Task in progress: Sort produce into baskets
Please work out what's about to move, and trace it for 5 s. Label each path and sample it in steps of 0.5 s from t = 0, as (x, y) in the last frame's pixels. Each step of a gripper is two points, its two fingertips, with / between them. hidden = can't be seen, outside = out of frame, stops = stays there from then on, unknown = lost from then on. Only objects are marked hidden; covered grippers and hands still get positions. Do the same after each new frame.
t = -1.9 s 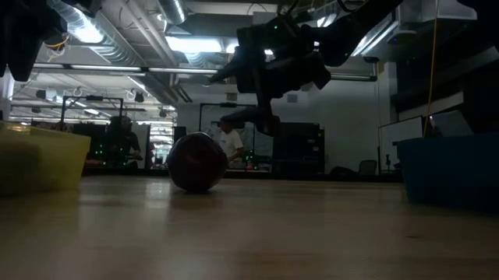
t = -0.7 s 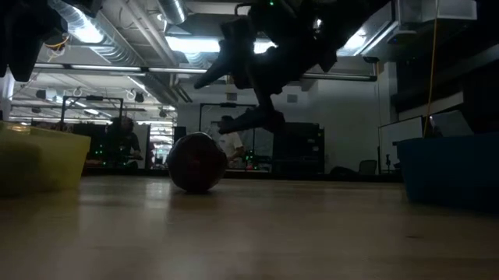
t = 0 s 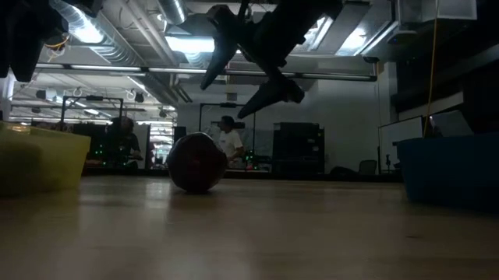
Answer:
dark red apple: (197, 163) (197, 163) (197, 163) (195, 163) (196, 163) (201, 163) (197, 163) (184, 163) (179, 163) (181, 162) (193, 161)
robot's left gripper: (21, 82)/outside (22, 82)/outside (23, 82)/outside (27, 83)/(3, 78) (30, 83)/(7, 79) (31, 83)/(9, 78) (124, 67)/(110, 52) (142, 131)/(128, 132) (155, 148)/(140, 154) (155, 148)/(140, 154) (158, 147)/(145, 153)
robot's right gripper: (203, 80)/(238, 110) (188, 85)/(227, 116) (181, 112)/(222, 140) (175, 133)/(218, 158) (178, 140)/(219, 162) (191, 155)/(226, 172) (190, 155)/(225, 177) (184, 143)/(219, 176) (172, 129)/(205, 167) (167, 124)/(200, 164) (159, 122)/(202, 172)

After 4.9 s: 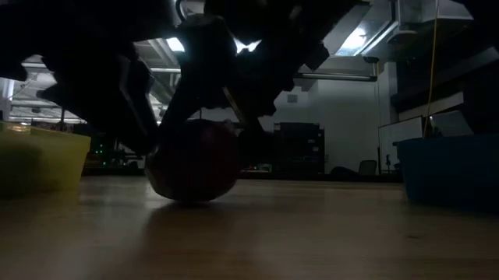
dark red apple: (193, 161) (193, 161) (206, 138) (257, 62) (302, 2) hidden hidden hidden hidden hidden hidden
robot's left gripper: (159, 146)/(146, 152) (162, 148)/(149, 154) (159, 82)/(145, 72) (144, 13)/outside (150, 18)/(142, 2) (131, 37)/(126, 23) (121, 38)/(114, 24) (127, 66)/(121, 55) (132, 74)/(126, 64) (131, 72)/(122, 62) (131, 72)/(122, 63)
robot's right gripper: (160, 123)/(205, 176) (161, 123)/(202, 170) (177, 131)/(210, 167) (237, 16)/(253, 67) outside/(346, 8) outside/(464, 53) outside outside outside outside outside

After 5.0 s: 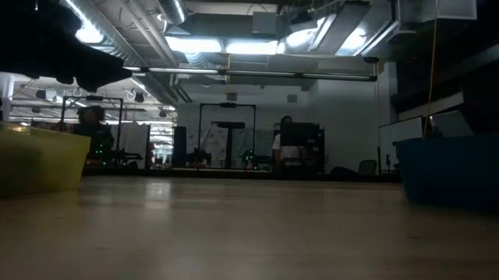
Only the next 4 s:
robot's right gripper: outside outside/(365, 25) (392, 40)/(377, 62) (410, 45)/(393, 66) (398, 63)/(383, 82) (390, 73)/(381, 87) stops

